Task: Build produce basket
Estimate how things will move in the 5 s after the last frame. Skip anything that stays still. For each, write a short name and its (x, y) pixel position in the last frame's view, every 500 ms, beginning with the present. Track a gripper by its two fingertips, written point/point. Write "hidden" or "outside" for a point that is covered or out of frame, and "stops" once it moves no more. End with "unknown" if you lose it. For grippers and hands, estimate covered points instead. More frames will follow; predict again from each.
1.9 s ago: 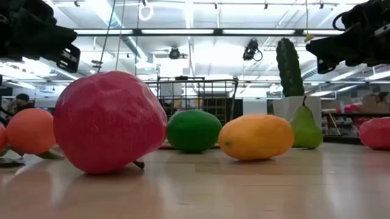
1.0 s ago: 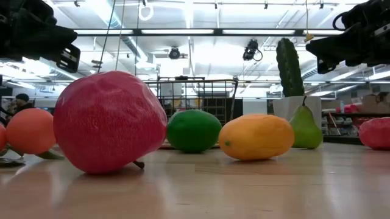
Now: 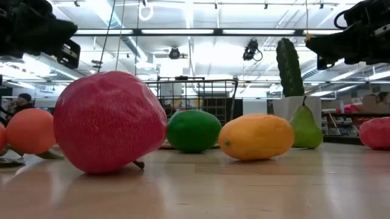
robot's left gripper: (79, 28)/(76, 26) outside (111, 44)/(109, 37) (79, 81)/(88, 80) (64, 107)/(78, 111) (67, 116)/(81, 119) (65, 127)/(78, 132) (64, 125)/(75, 131) (64, 111)/(72, 116) (126, 41)/(135, 38) (157, 63)/(164, 60)
robot's right gripper: (307, 44)/(304, 46) (307, 31)/(304, 34) (301, 30)/(298, 35) (295, 37)/(291, 50) (295, 42)/(290, 58) (296, 42)/(290, 58) (296, 43)/(290, 59) (296, 44)/(290, 59) (295, 44)/(290, 59) stops

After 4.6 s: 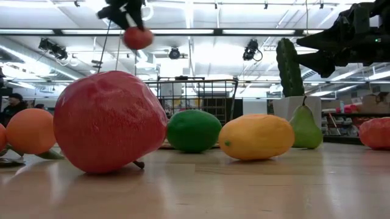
small red peach: (138, 38) hidden hidden hidden hidden (211, 127) stops
green pear: (304, 128) (304, 128) (304, 128) (304, 128) (304, 128) (304, 128) (308, 128) (313, 128) (313, 128) (303, 122) (253, 80)
robot's left gripper: (137, 36)/(146, 32) (158, 66)/(166, 65) (158, 67)/(167, 66) (143, 40)/(153, 35) (127, 55)/(134, 47) (129, 55)/(136, 46) (129, 55)/(136, 46) (128, 56)/(135, 48) (128, 56)/(135, 47) (128, 56)/(135, 47) (132, 52)/(141, 45)
robot's right gripper: (295, 45)/(290, 59) (295, 48)/(290, 62) (295, 50)/(290, 64) (295, 67)/(291, 77) (302, 87)/(295, 95) (301, 104)/(298, 106) (294, 91)/(294, 91) (295, 88)/(291, 91) (297, 99)/(293, 103) (289, 92)/(289, 92) (259, 6)/(259, 6)

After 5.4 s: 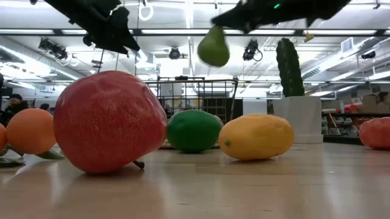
robot's left gripper: (128, 52)/(139, 49) (127, 62)/(139, 59) (137, 51)/(146, 44) (138, 48)/(147, 40) (142, 37)/(148, 24) (144, 44)/(149, 28) (146, 41)/(148, 18) (142, 41)/(145, 16) (142, 41)/(145, 18) (142, 42)/(146, 19) (140, 48)/(144, 27)
robot's right gripper: (210, 24)/(210, 24) (195, 50)/(196, 51) (209, 8)/(209, 20) outside/(253, 16) outside/(284, 10) outside outside outside (337, 23)/(334, 25) outside (202, 34)/(203, 36)

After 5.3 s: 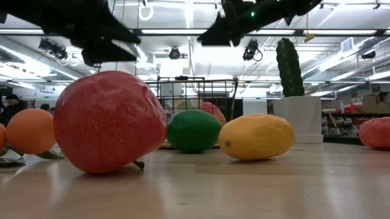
small green lime: hidden hidden hidden hidden hidden hidden (163, 38) (165, 49) (164, 72) hidden hidden
robot's left gripper: (135, 60)/(138, 45) (100, 64)/(90, 61) (82, 101)/(54, 104) (93, 123)/(60, 132) (87, 141)/(59, 148) (93, 95)/(77, 98) (166, 46)/(164, 50) (166, 53)/(165, 58) (166, 53)/(165, 59) (159, 54)/(149, 57) (116, 61)/(98, 61)
robot's right gripper: (198, 36)/(202, 41) outside/(216, 5) outside/(225, 13) outside/(226, 15) outside/(228, 18) (243, 11)/(235, 31) (253, 22)/(244, 41) (260, 44)/(252, 58) stops

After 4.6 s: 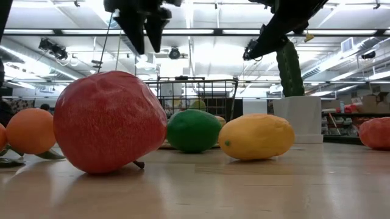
bunch of red grapes: hidden hidden hidden hidden hidden hidden (35, 89) (87, 87) (138, 86) (169, 85) hidden
robot's left gripper: (158, 53)/(143, 55) (92, 69)/(70, 70) (12, 88)/outside outside outside outside (62, 86)/(58, 86) (160, 35)/(161, 36) (176, 69)/(178, 70) (171, 73)/(175, 78) (152, 73)/(150, 77)
robot's right gripper: (258, 44)/(251, 58) (259, 45)/(251, 58) (255, 40)/(248, 54) (253, 38)/(246, 52) (253, 38)/(245, 52) (253, 38)/(245, 51) (251, 35)/(244, 50) (251, 36)/(244, 50) stops

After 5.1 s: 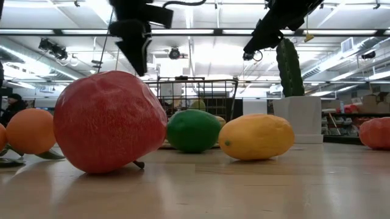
orange cluster with leaves: (22, 135) (22, 135) (22, 135) (22, 135) (21, 136) (16, 137) (17, 132) (42, 106) (107, 76) (161, 60) (164, 72)
robot's left gripper: (144, 72)/(142, 76) (127, 64)/(123, 66) (105, 51)/(99, 44) (59, 94)/(33, 98) (23, 121)/outside (8, 161)/outside outside (56, 113)/(56, 113) (141, 59)/(141, 59) (169, 65)/(170, 64) (167, 70)/(171, 71)
robot's right gripper: (253, 38)/(245, 52) (253, 38)/(245, 52) (253, 38)/(245, 52) (253, 35)/(246, 50) (252, 34)/(245, 49) (251, 33)/(244, 48) (252, 33)/(244, 48) (252, 33)/(244, 48) (251, 33)/(244, 48) (250, 33)/(243, 48) (246, 43)/(239, 55)

